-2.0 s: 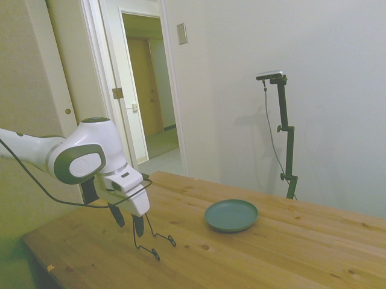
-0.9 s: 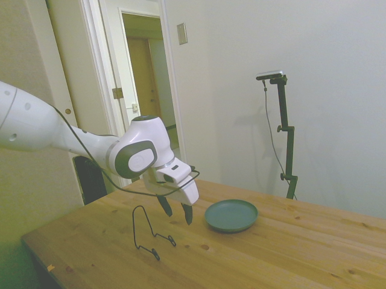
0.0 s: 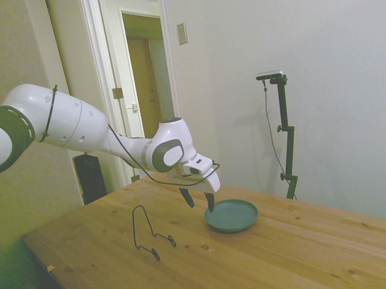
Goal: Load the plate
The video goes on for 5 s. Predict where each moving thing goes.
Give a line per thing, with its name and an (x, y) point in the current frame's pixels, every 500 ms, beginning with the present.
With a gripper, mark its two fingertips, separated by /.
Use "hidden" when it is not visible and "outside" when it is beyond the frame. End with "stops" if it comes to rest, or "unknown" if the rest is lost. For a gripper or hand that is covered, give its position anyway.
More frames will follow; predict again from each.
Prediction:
gripper: (211, 209)/(193, 205) (216, 214)/(198, 209) (218, 214)/(200, 210) (218, 209)/(200, 206) (217, 212)/(200, 209) (220, 208)/(203, 208) (220, 208)/(203, 209) (221, 208)/(204, 209) (219, 210)/(205, 210) (217, 212)/(210, 212) (217, 213)/(216, 213)

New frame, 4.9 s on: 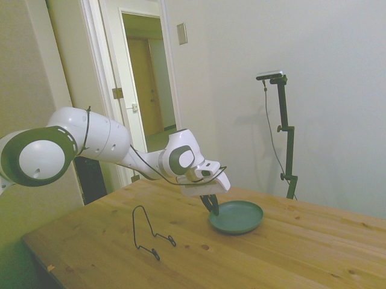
dark green plate: (236, 217) (236, 217) (229, 209) (219, 195) (211, 186) (199, 173) (190, 165) (171, 160) (164, 157) (156, 161) (149, 165)
gripper: (216, 213)/(215, 213) (217, 211)/(217, 211) (208, 198)/(208, 198) (200, 178)/(200, 178) (196, 172)/(196, 172) (178, 154)/(178, 154) (173, 151)/(173, 151) (155, 144)/(155, 144) (147, 141)/(147, 141) (139, 144)/(139, 144) (130, 147)/(130, 147)

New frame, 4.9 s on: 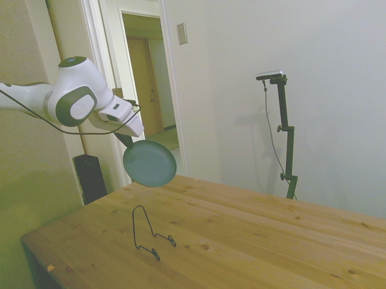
dark green plate: (150, 163) (144, 171) (139, 178) (136, 186) (136, 191) (136, 195) (141, 198) (148, 203) (152, 206) stops
gripper: (132, 146)/(132, 146) (123, 152)/(123, 152) (119, 158)/(119, 158) (117, 162)/(117, 162) (118, 168)/(118, 168) (116, 172)/(116, 172) (123, 173)/(123, 173) (129, 177)/(129, 177) (133, 183)/(133, 183) (133, 181)/(133, 181) (133, 185)/(133, 185)

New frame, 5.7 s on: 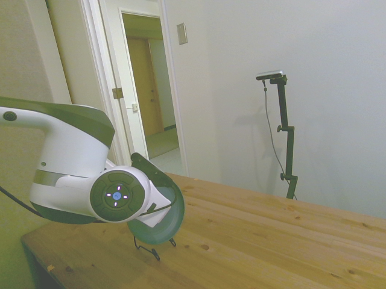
dark green plate: (154, 210) (151, 207) (149, 209) (150, 213) (152, 216) (152, 219) (150, 216) (149, 217) (150, 219) (150, 219) (147, 221)
gripper: (136, 187)/(136, 187) (132, 185)/(132, 185) (130, 188)/(130, 188) (132, 192)/(132, 192) (134, 196)/(134, 196) (133, 196)/(133, 196) (131, 193)/(131, 193) (132, 196)/(132, 196) (133, 198)/(133, 198) (133, 199)/(133, 199) (135, 199)/(129, 195)

